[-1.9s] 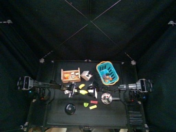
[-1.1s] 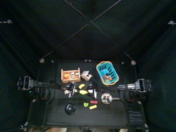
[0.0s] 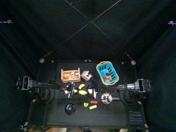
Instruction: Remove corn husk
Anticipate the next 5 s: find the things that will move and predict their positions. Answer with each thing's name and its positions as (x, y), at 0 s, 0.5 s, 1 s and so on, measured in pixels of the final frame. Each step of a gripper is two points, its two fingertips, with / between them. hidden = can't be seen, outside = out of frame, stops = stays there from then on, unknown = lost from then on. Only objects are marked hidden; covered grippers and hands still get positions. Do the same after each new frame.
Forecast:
toy corn with green husk: (83, 93) (83, 93) (83, 92) (83, 92) (83, 92) (83, 92) (83, 90) (85, 88) (85, 86) stops
left gripper: (78, 94)/(79, 89) (77, 94)/(78, 89) (77, 94)/(78, 89) (77, 94)/(78, 88) (78, 94)/(79, 88) (78, 94)/(80, 87) (79, 94)/(79, 86) (80, 94)/(79, 86) (80, 93)/(79, 86) (81, 92)/(79, 86) (83, 90)/(80, 86)
right gripper: (86, 95)/(86, 89) (86, 95)/(86, 89) (85, 95)/(86, 89) (85, 95)/(86, 90) (85, 94)/(86, 90) (85, 94)/(86, 90) (85, 92)/(86, 88) (85, 89)/(87, 87) (86, 87)/(87, 85) stops

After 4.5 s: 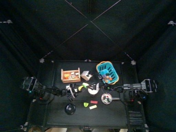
left gripper: (81, 91)/(79, 86) (83, 90)/(80, 86) (84, 89)/(82, 85) (85, 87)/(83, 85) (85, 88)/(84, 85) (86, 88)/(84, 86) (86, 88)/(85, 86) (85, 88)/(84, 86) (84, 88)/(82, 86) (83, 88)/(82, 86) (85, 89)/(83, 87)

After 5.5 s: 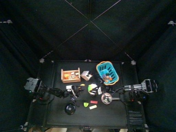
left gripper: (84, 90)/(82, 87) (84, 94)/(83, 88) (87, 94)/(84, 86) (88, 93)/(87, 86) (89, 93)/(87, 86) (89, 93)/(87, 86) (88, 92)/(87, 87) (88, 92)/(87, 89) (88, 91)/(87, 90) (87, 90)/(87, 89) (87, 89)/(86, 88)

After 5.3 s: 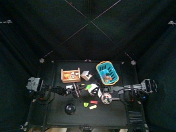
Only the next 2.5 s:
toy corn with green husk: (88, 87) (88, 84) (89, 84) stops
left gripper: (87, 88)/(86, 87) (87, 84)/(86, 83) (88, 85)/(88, 83) (89, 85)/(88, 83) (89, 86)/(88, 84) (89, 89)/(88, 88)
right gripper: (90, 93)/(91, 91) (91, 89)/(93, 86) (89, 86)/(92, 83) (88, 85)/(92, 81) (88, 86)/(92, 82) (89, 86)/(92, 83)

